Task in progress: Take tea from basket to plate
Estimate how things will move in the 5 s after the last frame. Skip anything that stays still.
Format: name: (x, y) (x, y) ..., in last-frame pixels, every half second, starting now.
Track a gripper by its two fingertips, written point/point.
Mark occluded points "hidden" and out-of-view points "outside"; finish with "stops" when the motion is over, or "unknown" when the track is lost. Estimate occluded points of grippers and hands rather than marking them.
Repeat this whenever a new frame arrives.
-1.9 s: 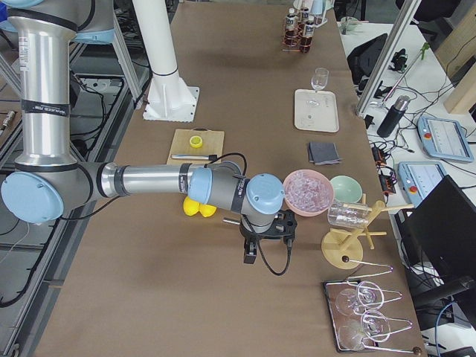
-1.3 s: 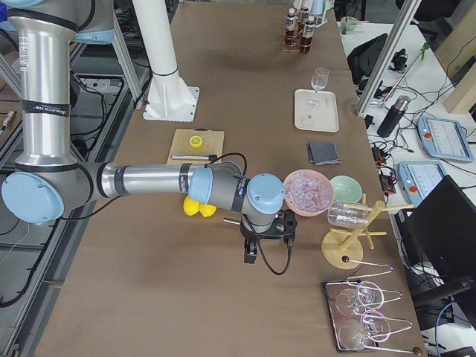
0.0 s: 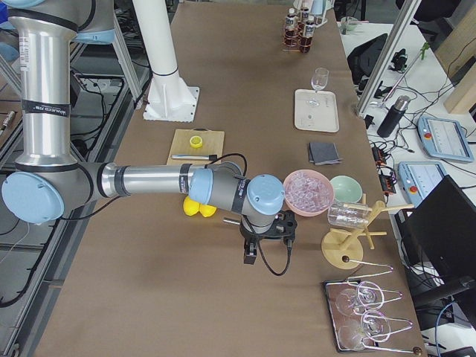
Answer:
copper wire basket: (297, 34) (297, 34) (297, 34) (297, 34) (297, 34) (297, 34) (296, 34) (291, 34) (287, 34) (276, 46) (263, 64)
tea bottle: (307, 35) (307, 35) (307, 35) (307, 35) (307, 35) (307, 35) (307, 35) (303, 35) (298, 36) (288, 49) (275, 69)
tea bottle: (290, 28) (290, 28) (290, 28) (290, 28) (290, 28) (290, 28) (290, 28) (285, 27) (281, 27) (271, 39) (258, 57)
tea bottle: (303, 23) (303, 23) (303, 23) (303, 23) (303, 23) (303, 23) (302, 23) (298, 22) (294, 21) (286, 32) (275, 51)
robot's left gripper: outside outside outside outside outside outside outside outside outside (289, 3)/(285, 3) (275, 24)/(271, 24)

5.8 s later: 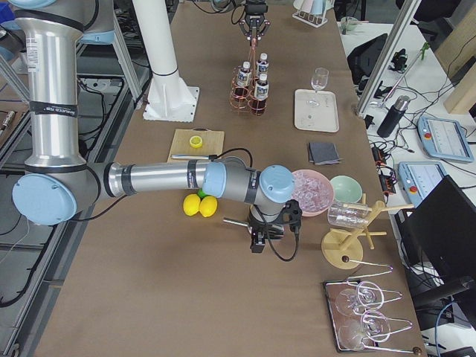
copper wire basket: (248, 90) (241, 96) stops
tea bottle: (260, 95) (253, 102) stops
tea bottle: (242, 83) (235, 88) stops
tea bottle: (261, 74) (254, 80) stops
robot's left gripper: (256, 51)/(251, 51) (251, 57)/(247, 57) (249, 59)/(244, 58) stops
robot's right gripper: (253, 220)/(254, 246) (264, 205)/(270, 228) (284, 171)/(292, 192) (294, 131)/(306, 148) (289, 98)/(299, 114) (276, 83)/(285, 99) (264, 78)/(271, 93) (254, 76)/(261, 91) (251, 81)/(258, 94) stops

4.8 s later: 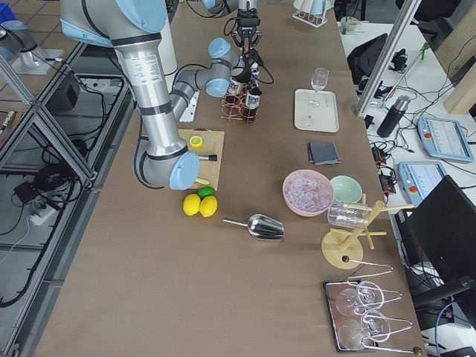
copper wire basket: (240, 98) (241, 98) (241, 98) (241, 98) (241, 98) (241, 98) (241, 98) (241, 98) (241, 97) (249, 87) (260, 71)
tea bottle: (251, 104) (251, 101) (251, 99) (254, 94) (262, 83) (280, 87) (302, 97) (324, 107) (327, 107) (324, 105) (321, 106)
tea bottle: (234, 91) (234, 91) (234, 91) (234, 91) (234, 91) (234, 91) (234, 91) (234, 91) (234, 90) (242, 80) (255, 66)
tea bottle: (251, 82) (251, 82) (251, 82) (251, 82) (251, 82) (251, 82) (251, 82) (251, 82) (251, 81) (259, 72) (270, 59)
robot's left gripper: (248, 61)/(244, 61) (248, 61)/(244, 61) (248, 61)/(244, 61) (248, 61)/(244, 61) (248, 61)/(244, 61) (248, 60)/(244, 60) (248, 60)/(244, 61) (249, 61)/(244, 61) (250, 60)/(245, 60) (255, 55)/(251, 55) (266, 43)/(262, 44)
robot's right gripper: (254, 84)/(260, 94) (254, 84)/(261, 93) (256, 84)/(259, 89) (258, 74)/(261, 78) (269, 63)/(272, 68) (289, 64)/(292, 69) (312, 87)/(315, 92) (334, 91)/(337, 96) (337, 87)/(339, 91) (329, 85)/(331, 90) (325, 87)/(327, 91)

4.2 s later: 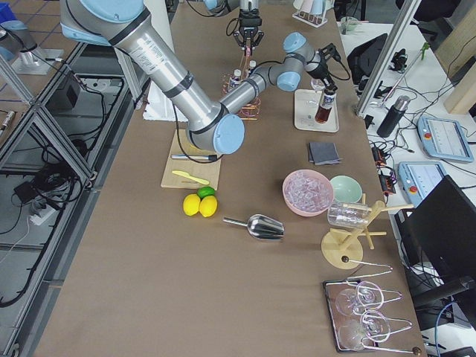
copper wire basket: (242, 97) (253, 81) (263, 66) (274, 50) (286, 38) (294, 34) (300, 33) stops
tea bottle: (234, 89) (247, 75) (259, 62) (271, 48) (281, 34) (288, 29) (293, 28) stops
tea bottle: (251, 80) (262, 67) (273, 54) (284, 42) hidden hidden hidden (313, 21) stops
robot's left gripper: (251, 60)/(246, 60) (259, 51)/(254, 51) (271, 38)/(266, 39) (287, 13)/(283, 14) outside/(292, 0) outside outside stops
robot's right gripper: (333, 85)/(336, 90) (327, 86)/(330, 91) (325, 87)/(327, 92) (321, 82)/(327, 94) (321, 76)/(327, 87) (306, 78)/(311, 90) (289, 116)/(295, 130) (269, 175)/(275, 195) (258, 212)/(260, 238) (262, 220)/(261, 247) (262, 221)/(260, 247)

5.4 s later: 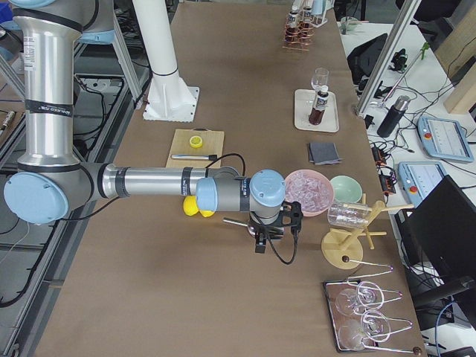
robot's left gripper: outside outside outside outside outside outside outside outside outside/(255, 3) stops

